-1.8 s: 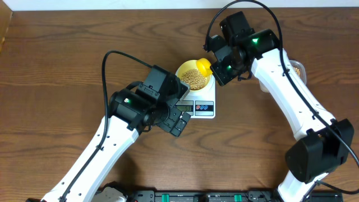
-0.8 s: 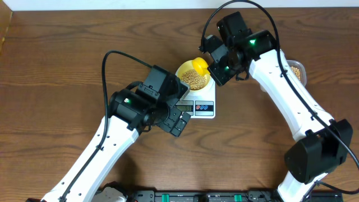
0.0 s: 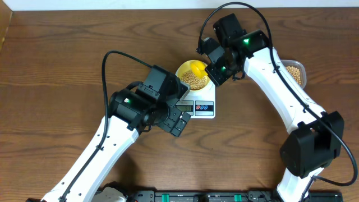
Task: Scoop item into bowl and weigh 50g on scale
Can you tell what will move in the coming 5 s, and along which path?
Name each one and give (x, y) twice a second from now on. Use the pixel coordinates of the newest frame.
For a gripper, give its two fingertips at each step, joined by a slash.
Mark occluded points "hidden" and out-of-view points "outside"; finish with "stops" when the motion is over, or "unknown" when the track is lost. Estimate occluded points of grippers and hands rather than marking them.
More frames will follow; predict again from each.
yellow scoop: (200, 70) (199, 71) (198, 73) (197, 74) (195, 75) (194, 75) (194, 74) (194, 73) (195, 72) (196, 72) (198, 73)
robot's right gripper: (211, 76)/(211, 76) (210, 77)/(210, 77) (209, 79)/(209, 79) (208, 81)/(208, 81) (206, 82)/(206, 82) (205, 82)/(205, 82) (205, 81)/(205, 81) (206, 80)/(206, 80) (207, 77)/(207, 77) stops

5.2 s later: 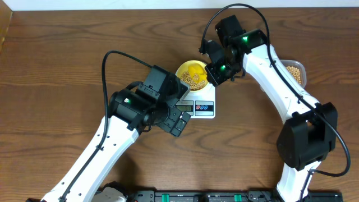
yellow scoop: (199, 73) (198, 73) (197, 73) (197, 73) (196, 74) (193, 78) (192, 78) (192, 74) (193, 70) (200, 62) (228, 49)
robot's right gripper: (209, 79)/(209, 79) (210, 80)/(210, 80) (208, 83)/(208, 83) (211, 81)/(211, 81) (208, 84)/(208, 84) (205, 87)/(205, 87) (205, 85)/(205, 85) (204, 83)/(204, 83) (209, 76)/(209, 76) (212, 71)/(212, 71) (244, 57)/(244, 57)

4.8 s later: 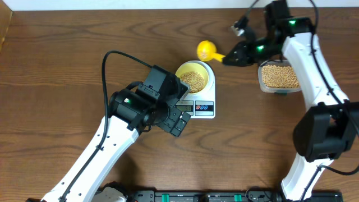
yellow scoop: (210, 52) (256, 44) (276, 57) (279, 61) (282, 64) (280, 67) (281, 71) (283, 74) hidden hidden (256, 53)
robot's right gripper: (227, 61)/(227, 61) (270, 58)/(270, 58) (291, 69)/(291, 69) (310, 74)/(310, 74) (294, 75)/(294, 75) (287, 78)/(287, 78) (296, 81)/(296, 81) (287, 82)/(287, 82) (290, 82)/(290, 82) (282, 82)/(282, 82) (258, 62)/(258, 62)

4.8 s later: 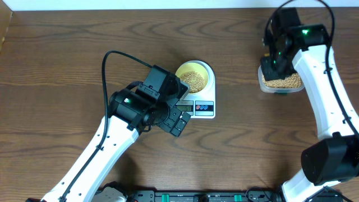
yellow scoop: (269, 58) (238, 59) (209, 68) (204, 69) (199, 71) (199, 71) (202, 70) (201, 71) (199, 73) (197, 75) (195, 77)
robot's right gripper: (272, 72)/(272, 72) (241, 65)/(241, 65) (224, 75)/(224, 75) (218, 77)/(218, 77) (213, 78)/(213, 78) (213, 76)/(213, 76) (216, 75)/(216, 75) (210, 79)/(210, 79) (211, 79)/(211, 79) (212, 82)/(212, 82) (209, 84)/(209, 84)

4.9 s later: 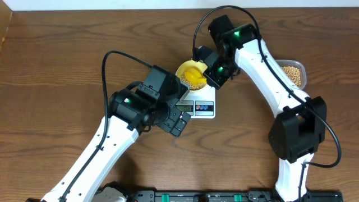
yellow scoop: (195, 77) (193, 79) (190, 81) (191, 77) (193, 71) (197, 63) (211, 43) (227, 21) (214, 33) (206, 50) (201, 64)
robot's right gripper: (209, 84)/(209, 84) (207, 85)/(207, 85) (205, 86)/(205, 86) (206, 83)/(206, 83) (209, 77)/(209, 77) (211, 73)/(211, 73) (226, 45)/(226, 45) (239, 31)/(239, 31) (226, 41)/(226, 41) (224, 61)/(224, 61) (214, 72)/(214, 72)

